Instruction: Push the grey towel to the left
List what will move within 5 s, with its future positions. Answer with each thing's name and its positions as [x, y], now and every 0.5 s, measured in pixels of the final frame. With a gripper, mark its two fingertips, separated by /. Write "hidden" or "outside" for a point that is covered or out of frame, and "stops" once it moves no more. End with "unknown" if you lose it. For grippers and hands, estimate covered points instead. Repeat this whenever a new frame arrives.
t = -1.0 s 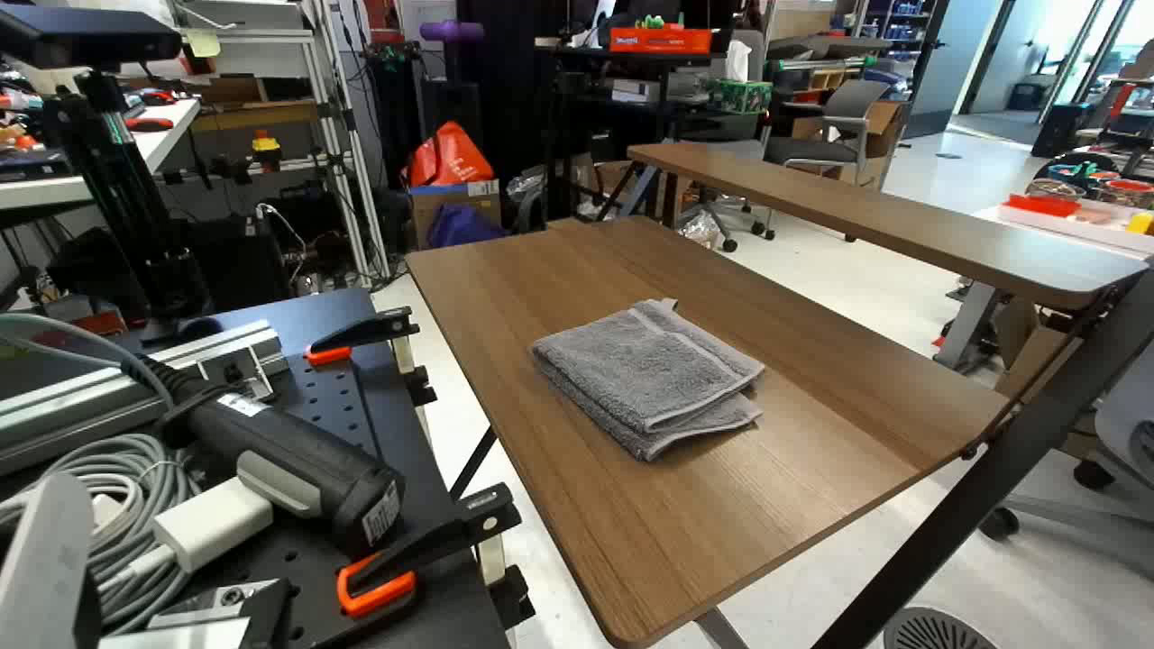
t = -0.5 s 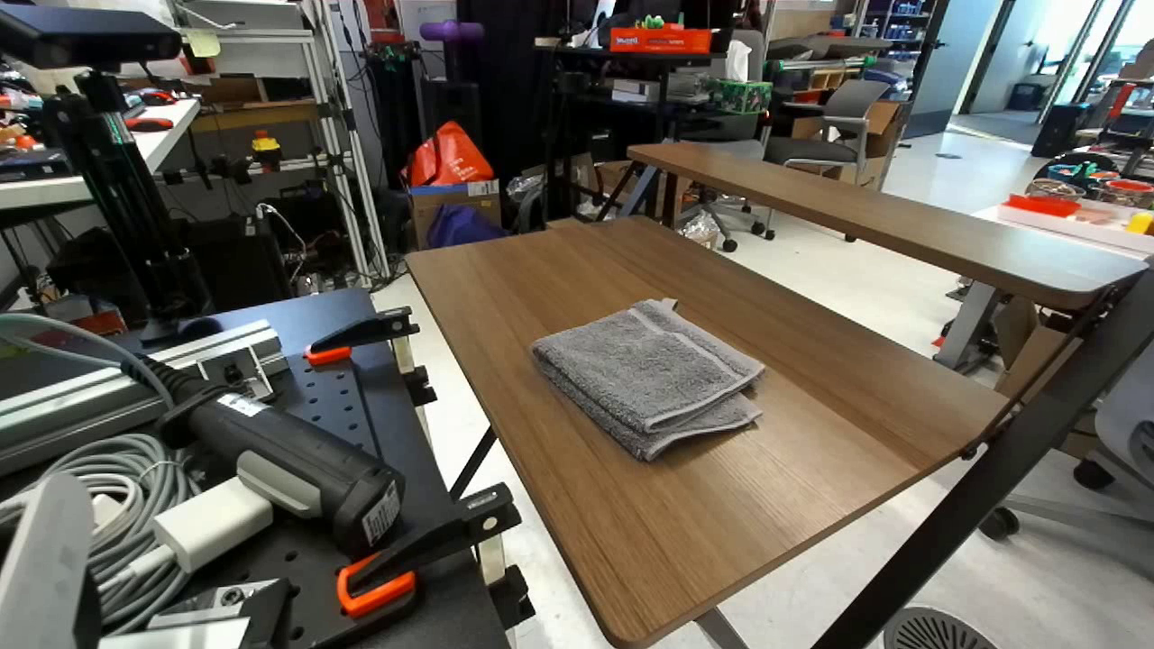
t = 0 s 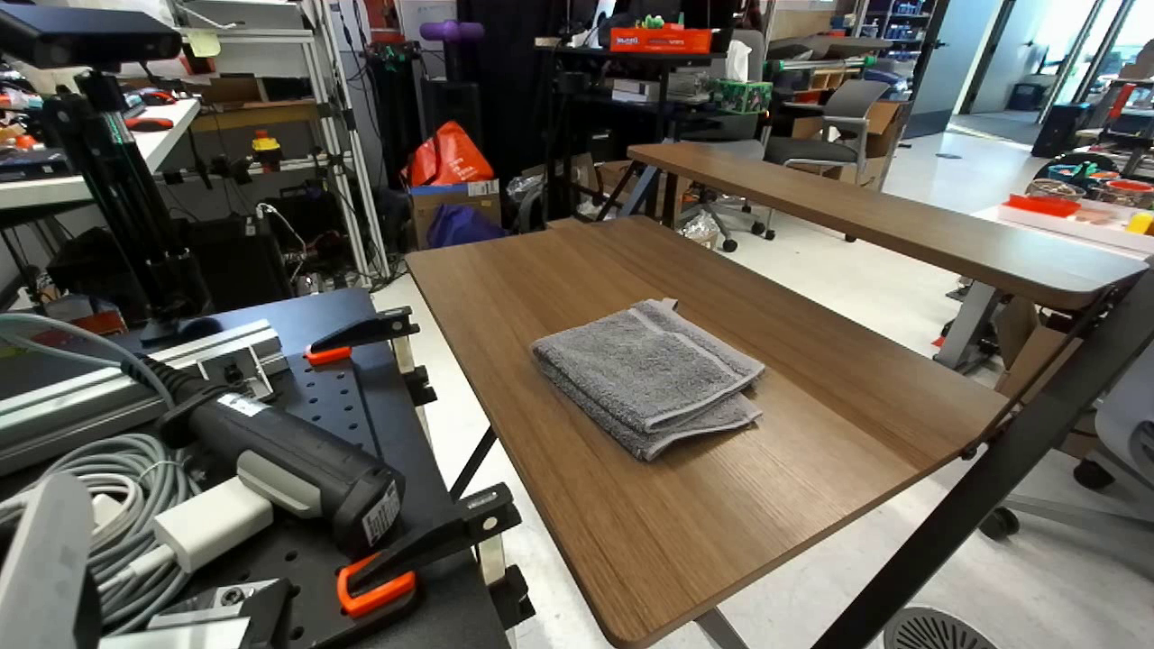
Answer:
folded grey towel: [647, 375] [647, 375] [647, 375] [647, 375] [647, 375] [647, 375] [648, 375] [649, 371] [640, 335] [610, 291] [603, 276]
gripper: outside outside [624, 140]/[543, 119] [624, 260]/[555, 221] [624, 347]/[557, 302] [644, 376]/[578, 330] [665, 391]/[600, 346] [673, 405]/[608, 363] [667, 358]/[604, 331] [638, 306]/[580, 290] [631, 287]/[574, 275]

